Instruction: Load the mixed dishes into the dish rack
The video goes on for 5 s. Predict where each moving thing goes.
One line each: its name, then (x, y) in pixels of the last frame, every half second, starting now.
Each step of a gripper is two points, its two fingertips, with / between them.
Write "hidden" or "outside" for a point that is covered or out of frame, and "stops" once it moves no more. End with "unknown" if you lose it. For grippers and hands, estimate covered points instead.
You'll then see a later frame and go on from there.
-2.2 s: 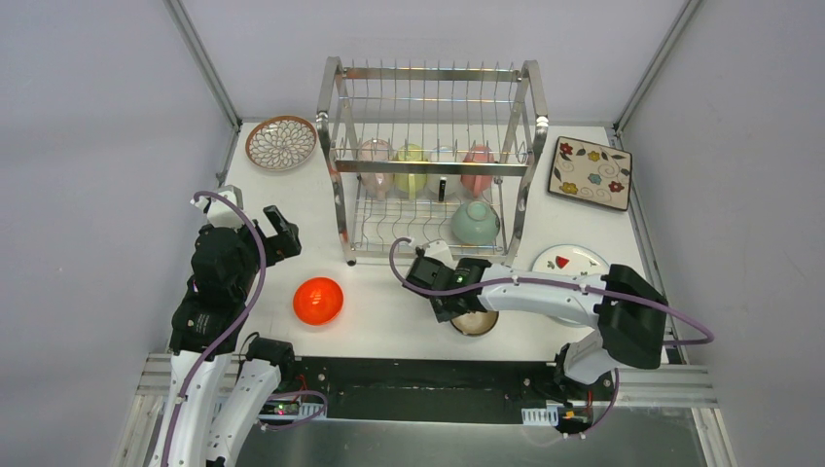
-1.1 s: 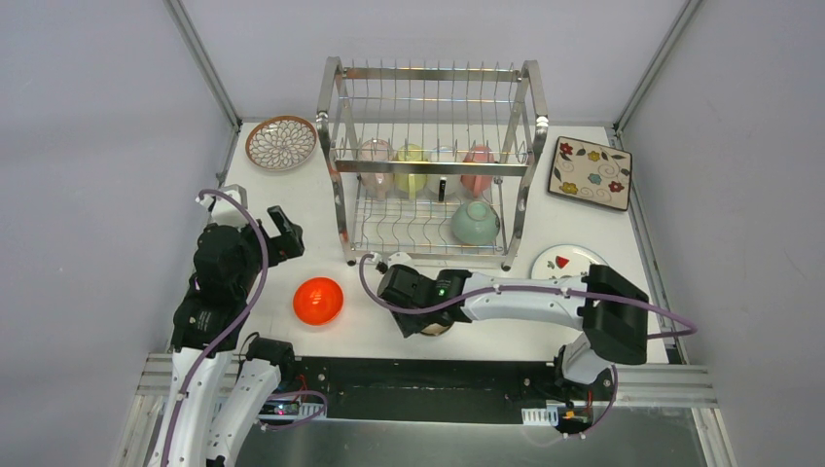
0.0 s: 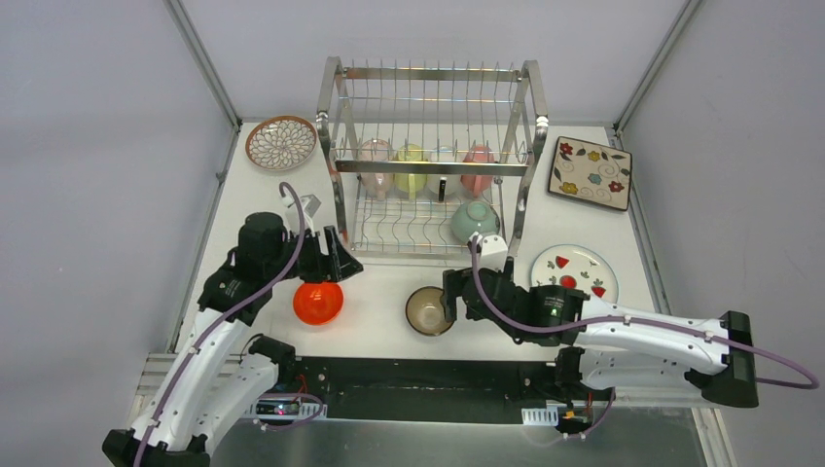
dark brown bowl with beige interior: (431, 311) (431, 311) (431, 311) (431, 311) (427, 309) (424, 304) (423, 288) (428, 285) stops
robot's left gripper: (343, 264)/(363, 265) (373, 277)/(393, 281) (395, 288)/(413, 293) (402, 295)/(415, 300) (408, 300)/(411, 301) (406, 296)/(406, 296) (404, 285)/(404, 285) (409, 282)/(409, 282) (409, 278)/(410, 278) (410, 280)/(410, 280) (402, 279)/(412, 279)
robot's right gripper: (442, 298)/(480, 288) (445, 297)/(483, 288) (451, 298)/(488, 291) (450, 297)/(487, 291) (448, 298)/(485, 291) (441, 300)/(476, 295) (436, 294)/(459, 294) (428, 289)/(451, 292) (425, 291)/(440, 293) stops

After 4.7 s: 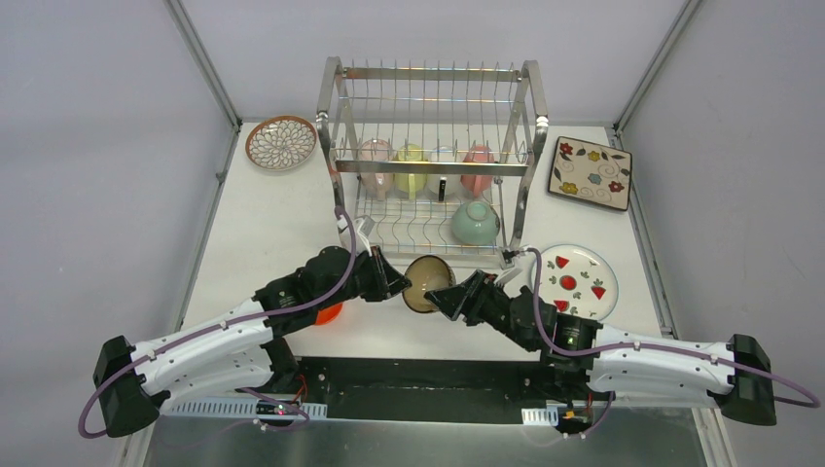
dark brown bowl with beige interior: (428, 284) (429, 284) (437, 272) (433, 253) (438, 240) (444, 235) (447, 227) (447, 224) hidden hidden hidden
robot's left gripper: (409, 280)/(410, 280) (398, 279)/(411, 280) (372, 256)/(406, 265) (338, 247)/(377, 259) (314, 246)/(355, 254) (306, 246)/(343, 243) (310, 255)/(339, 241) (304, 252)/(336, 245) (302, 253)/(335, 247) stops
robot's right gripper: (427, 294)/(440, 295) (427, 292)/(442, 294) (433, 278)/(452, 277) (426, 263)/(448, 260) (430, 249)/(453, 246) (434, 244)/(458, 239) (435, 236)/(461, 228) (434, 231)/(460, 219) (433, 228)/(457, 214) (435, 228)/(456, 213) (428, 227)/(449, 210)

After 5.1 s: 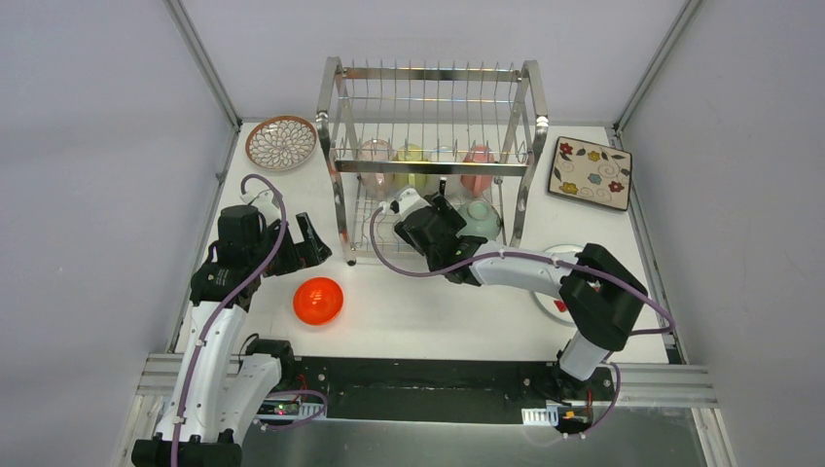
orange bowl: (317, 301) (317, 301) (317, 301) (317, 301) (317, 301) (317, 301) (317, 301) (318, 300) (321, 297) (323, 281) (341, 274)
robot's left gripper: (296, 256)/(330, 249) (296, 256)/(330, 249) (297, 257)/(331, 250) (288, 260)/(323, 248) (274, 276)/(304, 252) (280, 286)/(305, 260) (282, 295)/(304, 268) (290, 304)/(302, 288) (298, 308)/(305, 298) (309, 303)/(310, 302) (334, 284)/(334, 284)
robot's right gripper: (424, 229)/(447, 210) (422, 237)/(449, 215) (418, 239)/(446, 215) (416, 237)/(445, 214) (406, 228)/(433, 208) (408, 219)/(434, 201) (412, 225)/(442, 207) (405, 255)/(438, 235) (402, 258)/(438, 242) (399, 267)/(432, 256) (374, 274)/(404, 273)

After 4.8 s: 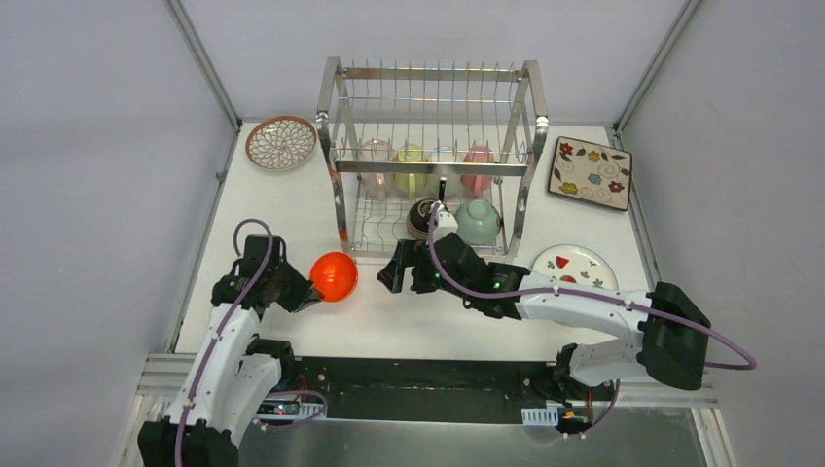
orange bowl: (333, 276) (359, 268) (365, 269) (369, 270) (384, 268) (394, 261) (401, 232) (395, 228) (387, 223) stops
robot's left gripper: (322, 294)/(322, 293) (349, 280)/(349, 280) (357, 277)/(358, 277) (359, 278)/(359, 278) (354, 280)/(363, 269) (326, 258)/(351, 244) (272, 251)/(308, 237) stops
robot's right gripper: (379, 275)/(410, 272) (369, 272)/(397, 272) (364, 271)/(388, 272) (367, 272)/(384, 272) (382, 270)/(399, 271) (390, 267)/(410, 259) (395, 243)/(416, 225) (392, 239)/(406, 217) (385, 235)/(394, 212) (383, 231)/(395, 204) (380, 234)/(397, 203)

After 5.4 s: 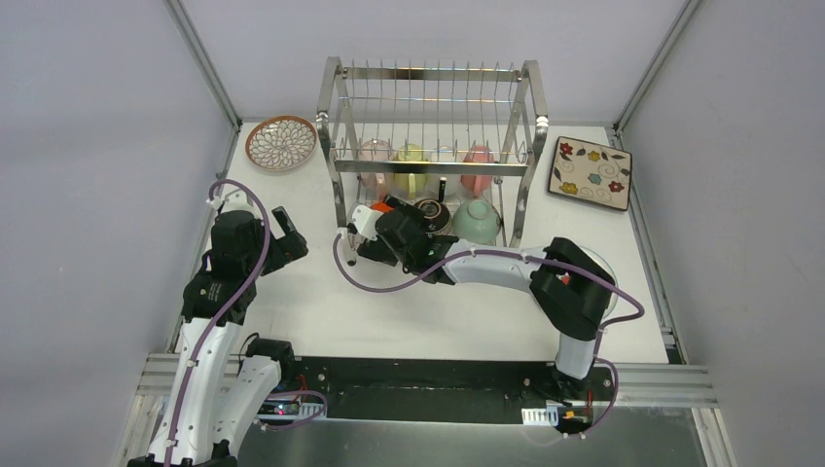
robot's left gripper: (266, 253)/(304, 239) (266, 254)/(304, 240) (282, 252)/(319, 244) (299, 247)/(333, 244) (288, 251)/(325, 245) stops
robot's right gripper: (384, 241)/(401, 209) (387, 244)/(408, 213) (421, 252)/(454, 229) (471, 274)/(511, 269) (505, 282)/(539, 301) (533, 274)/(560, 303) (547, 279)/(562, 312) (554, 281)/(563, 315) (554, 292)/(561, 325) (551, 292)/(557, 323) (551, 282)/(555, 306)

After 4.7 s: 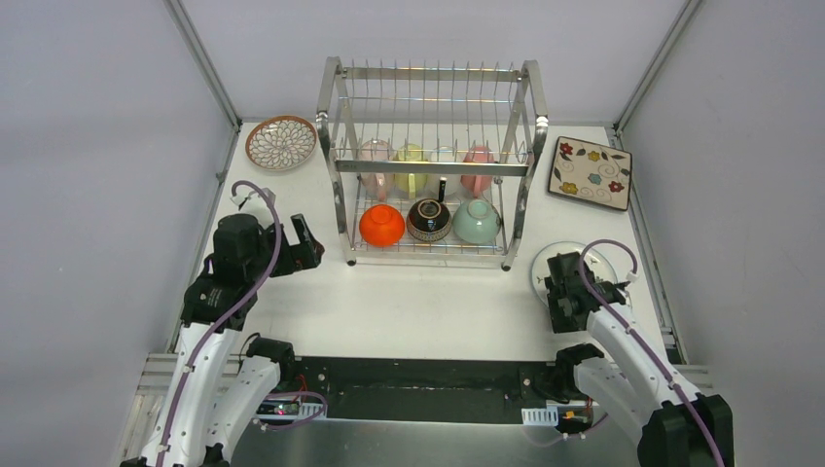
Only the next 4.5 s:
white plate with watermelon pattern: (574, 280) (576, 267) (573, 256) (552, 249) (552, 249) (554, 247) (564, 254) (576, 252) (588, 242) (598, 224)
robot's left gripper: (286, 251)/(323, 246) (285, 251)/(322, 246) (285, 251)/(322, 246) (285, 251)/(322, 246) (285, 251)/(322, 246) (286, 252)/(323, 246) (306, 252)/(334, 250) (312, 251)/(339, 251) stops
robot's right gripper: (552, 289)/(557, 318) (552, 284)/(555, 303) (559, 286)/(559, 287) (561, 285)/(561, 288) (561, 278)/(561, 287) (562, 280)/(562, 280) (578, 283)/(578, 283) (597, 278)/(597, 278) (610, 270)/(610, 270) (624, 247)/(624, 247)

